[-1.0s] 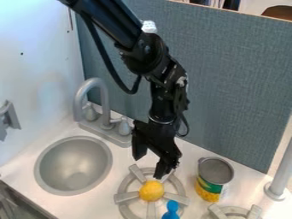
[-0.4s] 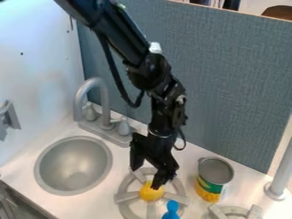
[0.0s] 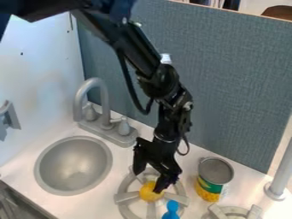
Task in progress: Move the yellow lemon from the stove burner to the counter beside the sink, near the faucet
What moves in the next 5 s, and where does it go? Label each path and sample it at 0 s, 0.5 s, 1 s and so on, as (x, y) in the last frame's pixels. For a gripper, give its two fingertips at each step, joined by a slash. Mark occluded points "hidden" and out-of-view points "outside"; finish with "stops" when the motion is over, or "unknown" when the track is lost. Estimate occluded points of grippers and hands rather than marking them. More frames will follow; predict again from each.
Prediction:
yellow lemon: (151, 191) (151, 191) (150, 191) (146, 185) (132, 152) (127, 148) (121, 149) (115, 150) (121, 153) (129, 155) (130, 154)
black robot gripper: (137, 174)/(157, 192) (137, 181)/(155, 198) (137, 188)/(153, 204) (134, 185)/(149, 199) (121, 155)/(137, 165) (115, 152)/(132, 160) (110, 153)/(126, 160) (104, 154)/(120, 160) (110, 157)/(127, 163) (117, 160)/(135, 165) (114, 158)/(137, 163)

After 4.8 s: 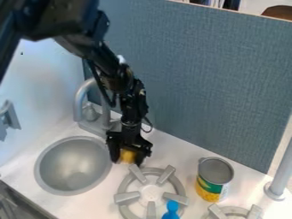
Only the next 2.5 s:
black robot gripper: (115, 162)/(138, 166) (113, 153)/(136, 159) (132, 165)/(157, 176) (139, 166)/(163, 180) (146, 168)/(169, 184) (151, 169)/(174, 187)

